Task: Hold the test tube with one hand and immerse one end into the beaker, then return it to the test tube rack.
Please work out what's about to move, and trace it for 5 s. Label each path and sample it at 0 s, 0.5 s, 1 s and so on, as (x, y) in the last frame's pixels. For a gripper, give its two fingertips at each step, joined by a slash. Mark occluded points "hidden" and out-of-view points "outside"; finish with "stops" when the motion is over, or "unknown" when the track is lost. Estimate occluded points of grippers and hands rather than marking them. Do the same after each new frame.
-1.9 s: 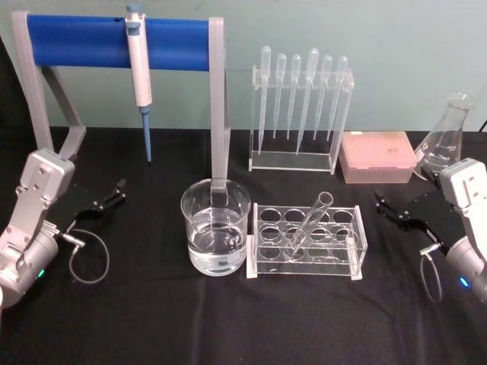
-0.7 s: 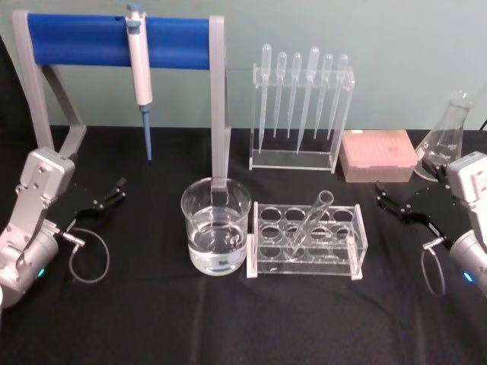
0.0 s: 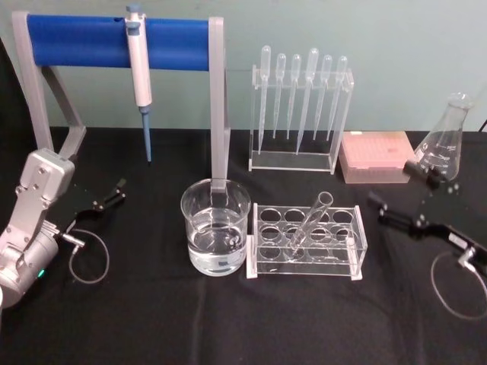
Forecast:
clear glass test tube: (308, 226) (308, 226) (308, 226) (308, 226) (308, 226) (310, 216) (314, 191) (317, 159) (317, 148) stops
robot's right gripper: (370, 205)/(404, 174) (328, 251)/(351, 209) (300, 239)/(322, 197) (296, 233)/(316, 196) (302, 224)/(312, 204) (306, 217)/(311, 207) (309, 186)/(314, 174) (311, 148)/(316, 136) (312, 138)/(317, 127) stops

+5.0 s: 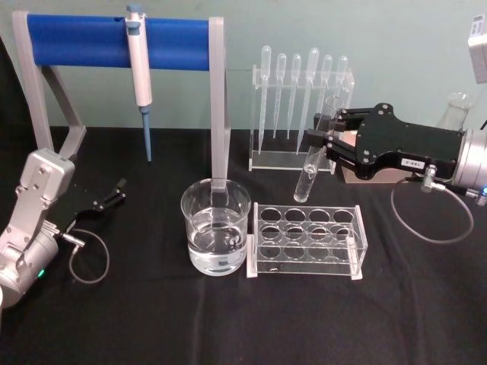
clear glass test tube: (317, 150) (317, 150) (317, 150) (317, 150) (317, 150) (317, 150) (317, 150) (317, 148) (262, 143) (225, 153) (223, 181)
robot's right gripper: (312, 140)/(317, 128) (312, 140)/(317, 128) (312, 140)/(317, 128) (312, 140)/(317, 128) (312, 140)/(317, 128) (312, 140)/(317, 128) (312, 140)/(317, 128) (311, 139)/(316, 127) (255, 116)/(260, 103) (214, 146)/(218, 134) (214, 174)/(219, 162)

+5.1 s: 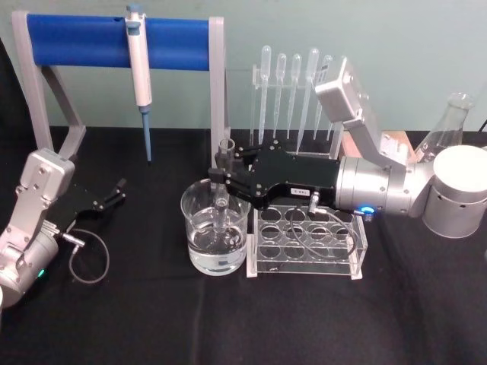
clear glass test tube: (223, 186) (224, 199) (224, 206) (225, 211) stops
robot's right gripper: (215, 178)/(219, 167) (217, 191)/(221, 180) (216, 199)/(221, 188) (217, 205)/(222, 195) stops

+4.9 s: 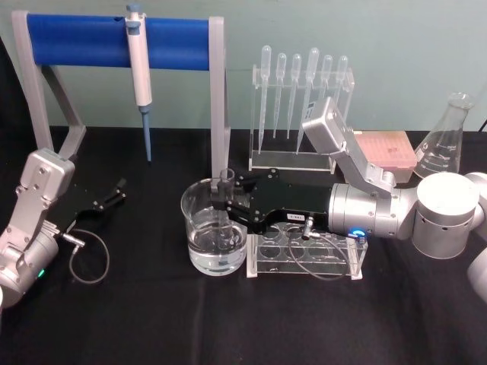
clear glass test tube: (225, 211) (225, 211) (225, 211) (225, 211) (225, 211) (225, 211) (233, 200) (251, 175) (269, 149) (291, 163) (309, 186)
robot's right gripper: (217, 204)/(222, 194) (217, 204)/(222, 194) (217, 204)/(222, 194) (217, 204)/(222, 194) (217, 204)/(222, 194) (217, 204)/(222, 194) (218, 193)/(223, 182) (225, 150)/(230, 138) (257, 135)/(262, 122) (298, 158)/(302, 146) (303, 179)/(307, 167)

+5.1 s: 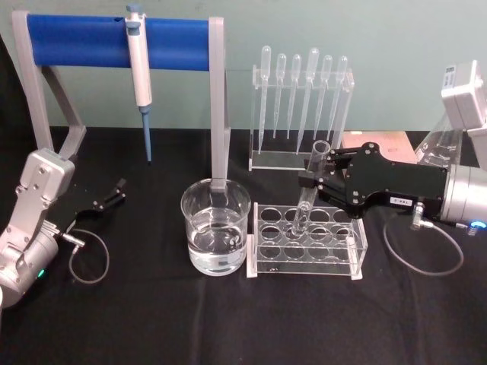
clear glass test tube: (310, 189) (310, 193) (309, 202) (304, 216) (303, 217) (303, 223) stops
robot's right gripper: (304, 181)/(308, 169) (303, 184)/(308, 173) (303, 194)/(307, 183) (297, 210)/(301, 199) (297, 212)/(301, 201) (292, 219)/(302, 192) (290, 213)/(311, 167) (316, 164)/(348, 126) (368, 149)/(414, 127) (364, 165)/(410, 147) (358, 174)/(403, 156)

